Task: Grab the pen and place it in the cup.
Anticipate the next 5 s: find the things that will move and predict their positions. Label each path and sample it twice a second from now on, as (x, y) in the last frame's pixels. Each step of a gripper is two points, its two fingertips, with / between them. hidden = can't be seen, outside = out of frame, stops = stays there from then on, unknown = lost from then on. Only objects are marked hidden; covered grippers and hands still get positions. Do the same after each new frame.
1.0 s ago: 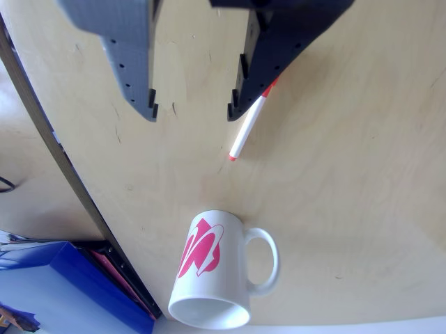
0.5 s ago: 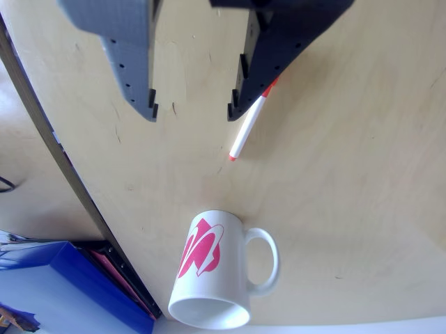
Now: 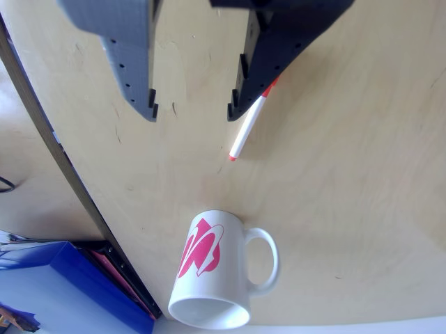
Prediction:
white marker pen with red cap: (256, 111) (256, 104) (253, 98) (235, 102) (217, 106) (200, 109) (194, 111) (193, 112) (200, 110) (210, 108) (220, 110)
dark two-finger gripper: (155, 121)/(229, 121) (155, 121)/(229, 121) (148, 119)/(229, 121) (114, 110)/(229, 121) (80, 101)/(229, 121) (53, 94)/(229, 121) (53, 94)/(229, 121) (54, 94)/(229, 121) (99, 104)/(229, 121) (192, 123)/(229, 121) (210, 121)/(230, 121)

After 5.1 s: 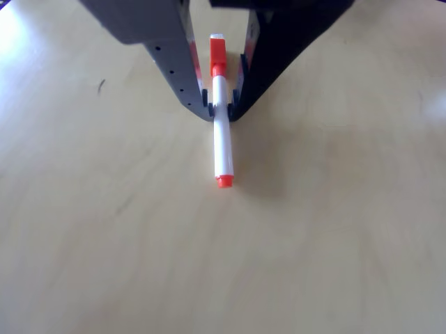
white marker pen with red cap: (221, 111) (221, 111) (221, 111) (221, 111) (221, 111) (221, 111) (221, 111) (221, 111) (214, 82) (203, 27) (203, 29)
dark two-finger gripper: (213, 121)/(230, 121) (213, 121)/(230, 121) (213, 121)/(230, 121) (213, 121)/(230, 121) (213, 121)/(230, 121) (213, 121)/(230, 121) (213, 121)/(230, 121) (212, 121)/(230, 121) (192, 121)/(229, 121) (153, 121)/(229, 121) (153, 121)/(229, 121)

